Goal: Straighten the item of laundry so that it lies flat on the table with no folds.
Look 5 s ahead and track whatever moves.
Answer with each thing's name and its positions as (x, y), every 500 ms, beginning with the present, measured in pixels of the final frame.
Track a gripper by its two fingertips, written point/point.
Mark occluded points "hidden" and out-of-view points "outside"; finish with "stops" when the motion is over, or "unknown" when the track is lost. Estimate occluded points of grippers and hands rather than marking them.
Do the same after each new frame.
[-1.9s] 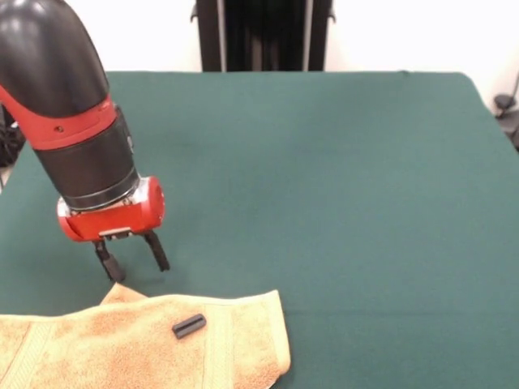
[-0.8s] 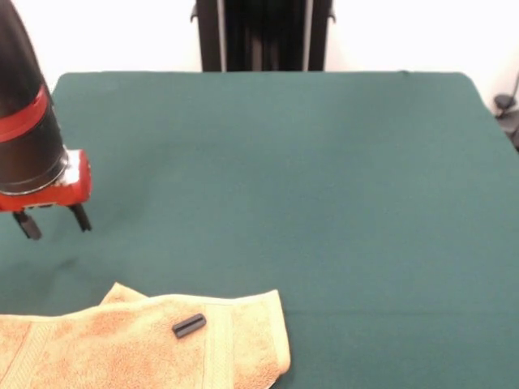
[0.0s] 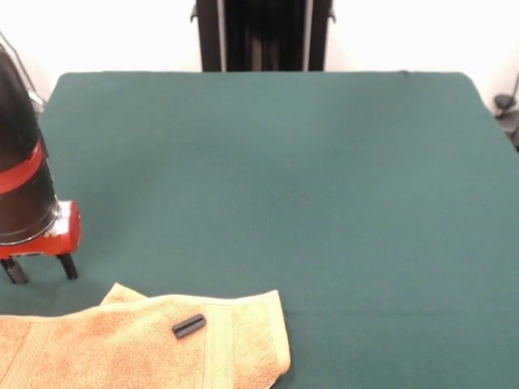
red and black gripper: (21, 282)/(74, 277) (21, 283)/(73, 279) (43, 267)/(95, 261) (30, 224)/(86, 215) (5, 185)/(58, 175) (0, 194)/(58, 188) (0, 237)/(57, 235) (1, 296)/(66, 296) (31, 341)/(90, 337) (38, 352)/(96, 348) (38, 338)/(95, 336)

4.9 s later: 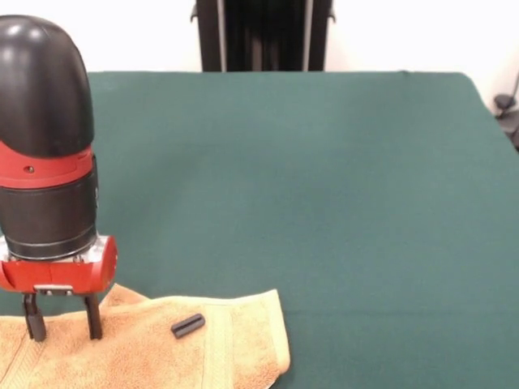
red and black gripper: (39, 340)/(96, 338) (33, 329)/(90, 326) (12, 315)/(66, 314) (0, 307)/(46, 308) (0, 306)/(43, 307) (0, 306)/(45, 307) (6, 305)/(55, 305) (10, 304)/(60, 304) (14, 304)/(65, 303) (24, 307)/(75, 306) (43, 329)/(93, 319)

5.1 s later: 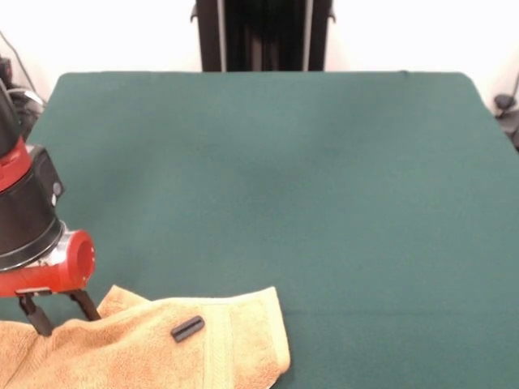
small black grooved piece: (187, 329) (182, 335) (182, 336) (181, 336) (178, 338) (176, 339) stops
red and black gripper: (46, 334)/(96, 321) (40, 353)/(89, 340) (40, 355)/(88, 341) (38, 357)/(87, 343) (33, 362)/(82, 348) (31, 365)/(79, 350) (31, 366)/(79, 351) (31, 371)/(80, 355) (30, 371)/(78, 355) (28, 371)/(76, 355) (25, 370)/(73, 353)

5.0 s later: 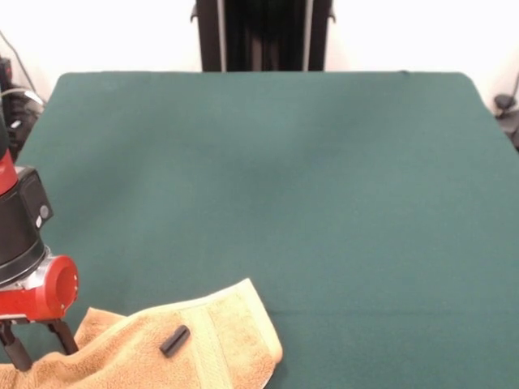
red and black gripper: (25, 370)/(73, 353) (24, 368)/(72, 353) (24, 368)/(72, 353) (23, 367)/(70, 352) (36, 364)/(57, 354) (27, 361)/(72, 345) (29, 361)/(74, 345) (36, 360)/(56, 352) (42, 357)/(56, 350) (70, 327)/(85, 320) (102, 212)/(116, 204)

